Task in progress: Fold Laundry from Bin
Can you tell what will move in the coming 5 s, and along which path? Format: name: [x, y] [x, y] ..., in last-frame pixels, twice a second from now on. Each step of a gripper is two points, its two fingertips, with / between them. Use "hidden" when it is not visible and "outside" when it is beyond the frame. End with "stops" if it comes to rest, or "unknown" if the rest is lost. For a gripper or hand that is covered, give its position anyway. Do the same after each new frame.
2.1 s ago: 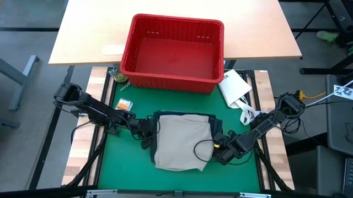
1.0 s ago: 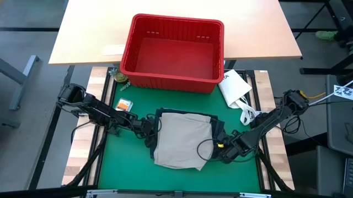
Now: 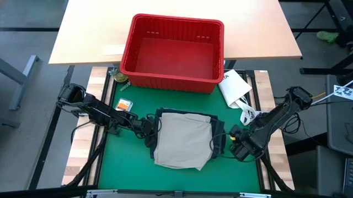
folded beige garment: [183, 140] [183, 140] [183, 140] [182, 141] [180, 142] [179, 143] [175, 143] [173, 144] [172, 145] [172, 145] [174, 147]
folded dark blue jeans: [187, 134] [187, 134] [186, 134] [184, 135] [183, 136] [181, 137] [178, 139] [174, 139] [173, 139] [173, 139] [176, 142]
right gripper: [227, 136]/[225, 146] [223, 136]/[222, 145] [215, 136]/[214, 145] [211, 138]/[211, 144] [207, 139]/[207, 144] [203, 140]/[204, 144] [200, 141]/[200, 145] [197, 141]/[197, 145] [196, 141]/[196, 145] [196, 142]/[197, 145] [200, 146]/[200, 149]

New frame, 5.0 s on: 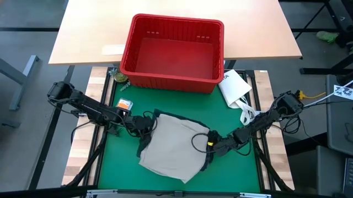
folded beige garment: [174, 147] [177, 148] [179, 147] [175, 149] [171, 151] [167, 152] [166, 153] [165, 152] [164, 151] [163, 153] [163, 155]
folded dark blue jeans: [176, 142] [179, 143] [180, 142] [177, 143] [172, 146] [169, 147] [168, 147] [167, 147] [165, 144] [164, 146] [164, 149]
left gripper: [154, 133]/[154, 135] [154, 133]/[154, 135] [154, 133]/[154, 135] [154, 133]/[154, 135] [154, 133]/[154, 136] [153, 134]/[153, 136] [152, 133]/[152, 135] [151, 132]/[151, 134] [148, 130]/[148, 132] [147, 133]/[147, 135] [145, 133]/[145, 136]
right gripper: [200, 146]/[200, 149] [205, 147]/[206, 151] [207, 143]/[208, 147] [201, 145]/[202, 148] [195, 147]/[196, 150] [191, 148]/[192, 152] [189, 147]/[190, 150] [188, 145]/[189, 148] [186, 142]/[187, 146] stops

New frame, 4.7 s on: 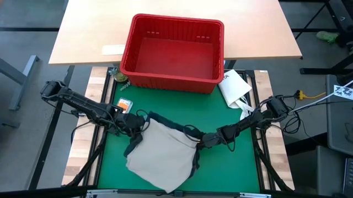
folded beige garment: [162, 154] [163, 156] [163, 157] [162, 157] [162, 157] [159, 156] [159, 156] [158, 153] [157, 151] stops
left gripper: [146, 133]/[146, 135] [145, 134]/[145, 136] [143, 134]/[142, 138] [141, 132]/[139, 139] [139, 127]/[137, 133] [136, 125]/[134, 128] [144, 141]/[142, 145] [159, 145]/[157, 148] [165, 138]/[164, 141] [164, 136]/[163, 138] [163, 134]/[162, 136]
right gripper: [185, 143]/[186, 146] [184, 142]/[185, 145] [184, 142]/[185, 145] [184, 141]/[185, 145] [184, 141]/[185, 145] [184, 141]/[185, 145] [184, 141]/[185, 145] [184, 141]/[185, 145] [188, 137]/[189, 141] [195, 130]/[195, 135] [202, 123]/[201, 128]

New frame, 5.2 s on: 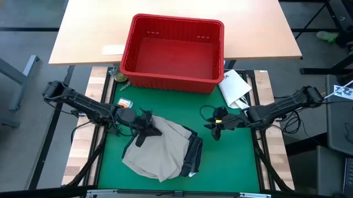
left gripper: [162, 133]/[161, 135] [155, 133]/[154, 135] [154, 124]/[153, 126] [153, 119]/[152, 122] [154, 139]/[153, 141] [164, 163]/[163, 164] [164, 163]/[163, 165] [164, 163]/[163, 165] [166, 162]/[164, 165] [173, 156]/[170, 163] [176, 150]/[173, 159]
right gripper: [205, 120]/[204, 126] [190, 120]/[190, 126] [180, 127]/[181, 131] [183, 124]/[182, 131] [185, 121]/[184, 129] [184, 129]/[183, 136] [191, 130]/[190, 138] [198, 132]/[198, 140] [204, 136]/[204, 143] [206, 146]/[206, 154] [204, 152]/[205, 159]

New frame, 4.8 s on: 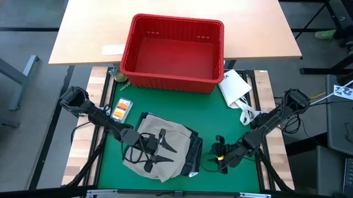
folded beige garment: [158, 148] [158, 148] [157, 148] [153, 146] [153, 146] [153, 146] [152, 147] [152, 150] [151, 152] [149, 155] [149, 156]
folded dark blue jeans: [163, 146] [163, 146] [162, 146] [158, 144] [158, 144] [158, 144] [157, 145] [156, 147] [154, 149] [153, 152] [152, 153]
left gripper: [177, 152]/[174, 161] [175, 146]/[172, 155] [152, 132]/[151, 138] [133, 133]/[129, 139] [131, 137]/[127, 145] [133, 141]/[128, 148] [135, 144]/[131, 148] stops
right gripper: [207, 153]/[207, 160] [200, 151]/[201, 158] [189, 148]/[190, 154] [184, 145]/[185, 150] [184, 145]/[185, 150] [184, 145]/[185, 150] [181, 148]/[182, 152] [178, 151]/[179, 155] [175, 154]/[176, 157] [173, 157]/[174, 160] [172, 156]/[173, 159]

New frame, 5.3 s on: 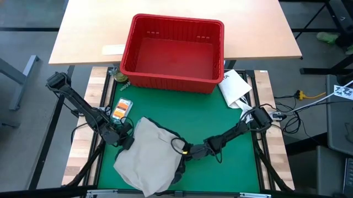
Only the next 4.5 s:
folded beige garment: [149, 157] [148, 155] [148, 156] [150, 160] [151, 163] [152, 163] [153, 164] [150, 167] [146, 171] [142, 179]
right gripper: [172, 155]/[173, 158] [172, 151]/[173, 155] [172, 151]/[173, 154] [173, 153]/[174, 156] [173, 149]/[174, 152] [173, 145]/[174, 149] [173, 145]/[174, 149] [169, 149]/[170, 152] [165, 154]/[166, 157] [165, 151]/[166, 155]

